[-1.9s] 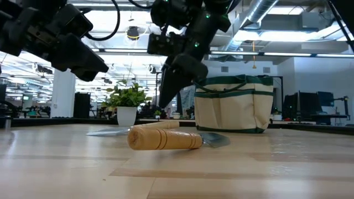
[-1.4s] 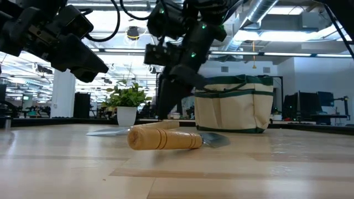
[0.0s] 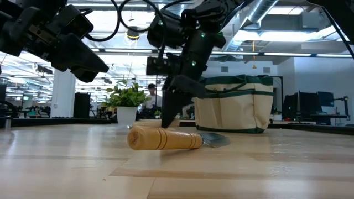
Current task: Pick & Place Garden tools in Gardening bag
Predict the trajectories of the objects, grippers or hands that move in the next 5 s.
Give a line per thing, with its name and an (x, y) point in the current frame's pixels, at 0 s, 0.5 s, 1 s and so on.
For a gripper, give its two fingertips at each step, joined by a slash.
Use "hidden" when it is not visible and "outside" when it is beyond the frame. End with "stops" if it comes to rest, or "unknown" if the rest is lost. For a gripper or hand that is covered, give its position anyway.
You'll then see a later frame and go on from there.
wide trowel with wooden handle: (147, 124) (149, 92) (167, 82) (174, 73) (175, 65) (175, 65) (175, 65) (175, 65) (175, 64) (174, 69) (179, 62)
robot's left gripper: (108, 68)/(108, 68) (115, 71)/(115, 71) (119, 72)/(118, 70) (125, 75)/(126, 64) (130, 61)/(130, 45) (145, 57)/(146, 44) (147, 59)/(147, 51) (147, 55)/(147, 54) (147, 54)/(147, 54) (148, 56)/(148, 56) (155, 49)/(155, 49)
robot's right gripper: (161, 125)/(161, 124) (167, 93)/(167, 93) (184, 84)/(185, 83) (194, 79)/(195, 77) (195, 73)/(196, 71) (195, 73)/(196, 71) (195, 73)/(196, 71) (195, 73)/(196, 71) (196, 75)/(198, 72) (208, 74)/(208, 68) (249, 75)/(248, 74)

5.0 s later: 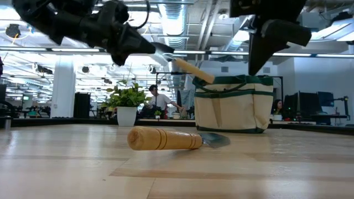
wide trowel with wooden handle: (179, 62) (179, 66) (178, 66) (177, 68) (176, 69) (179, 79) (183, 91) (185, 90) (178, 98) (175, 89) (173, 80)
beige and green gardening bag: (233, 104) (233, 104) (233, 104) (233, 104) (233, 104) (233, 104) (233, 104) (227, 103) (206, 101) (204, 101) (203, 101)
robot's left gripper: (155, 49)/(155, 49) (161, 46)/(162, 46) (161, 47)/(161, 47) (163, 43)/(163, 43) (161, 47)/(161, 47) (158, 55)/(158, 55) (168, 70)/(168, 70) (169, 68)/(169, 68) (163, 74)/(163, 74) (161, 63)/(161, 63) (156, 51)/(156, 51)
robot's right gripper: (249, 75)/(248, 74) (254, 79)/(254, 79) (235, 56)/(235, 56) (247, 45)/(247, 45) (251, 67)/(251, 67) (249, 72)/(249, 72) (241, 96)/(241, 96) (218, 112)/(218, 112) (193, 106)/(193, 106) (193, 104)/(193, 104) (203, 55)/(203, 55)

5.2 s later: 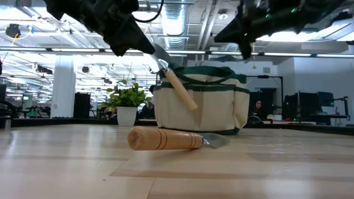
wide trowel with wooden handle: (171, 77) (158, 52) (145, 36) (132, 36) (127, 48) (138, 53) (147, 56) (142, 51) (142, 58) (146, 57) (151, 64)
robot's left gripper: (154, 50)/(154, 50) (141, 28)/(141, 28) (124, 19)/(124, 19) (113, 7)/(113, 7) (108, 27)/(108, 27) (122, 37)/(122, 37) (131, 33)/(131, 33) (125, 25)/(125, 25) (131, 42)/(131, 42) (132, 22)/(132, 22) (140, 45)/(140, 45)
robot's right gripper: (213, 39)/(213, 39) (227, 44)/(227, 44) (225, 49)/(225, 49) (225, 50)/(225, 50) (225, 50)/(225, 50) (225, 50)/(225, 50) (230, 59)/(230, 59) stops

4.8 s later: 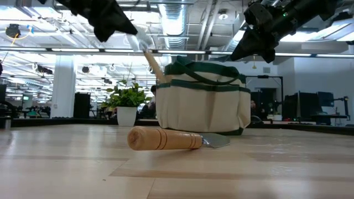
wide trowel with wooden handle: (149, 58) (154, 72) (157, 80) (157, 78) (157, 78) (157, 78) (157, 78) (157, 78) (158, 79) (160, 87) (161, 90)
robot's left gripper: (136, 31)/(136, 31) (146, 52)/(146, 52) (153, 51)/(153, 51) (157, 40)/(157, 35) (138, 20)/(139, 15) (132, 50)/(132, 50) (139, 62)/(139, 62) (141, 61)/(141, 61) (149, 60)/(149, 60) (151, 59)/(151, 59) (151, 51)/(151, 51)
robot's right gripper: (230, 58)/(230, 58) (230, 58)/(230, 58) (231, 60)/(231, 60) (232, 61)/(232, 61) (228, 51)/(228, 51) (192, 39)/(192, 39) (154, 40)/(154, 40) (153, 51)/(153, 51) (155, 56)/(155, 56) (158, 62)/(158, 62) (166, 41)/(166, 41)

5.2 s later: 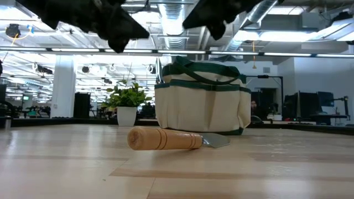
robot's left gripper: (149, 35)/(149, 35) (123, 39)/(123, 39) (86, 39)/(85, 39) (18, 19)/(18, 18) outside outside outside outside outside outside outside
robot's right gripper: (182, 26)/(182, 26) (191, 39)/(191, 39) (180, 37)/(180, 37) (179, 32)/(179, 32) (183, 21)/(183, 21) (181, 14)/(181, 14) stops

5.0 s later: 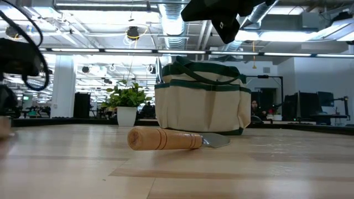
narrow trowel with wooden handle: (2, 127) (54, 127) (66, 127) (65, 128) stops
robot's left gripper: outside (46, 132)/(46, 132) (83, 123)/(83, 123) (85, 117)/(85, 117) (97, 75)/(97, 75) (98, 37)/(98, 37) outside outside (92, 9)/(92, 8) (81, 23)/(80, 23) (71, 38)/(71, 38)
robot's right gripper: (181, 15)/(181, 15) (181, 14)/(181, 14) (181, 14)/(181, 14) (181, 14)/(181, 14) (181, 14)/(181, 14) (180, 17)/(180, 17) (180, 18)/(180, 18) (179, 19)/(179, 19) (177, 14)/(177, 14) outside (124, 33)/(124, 33)

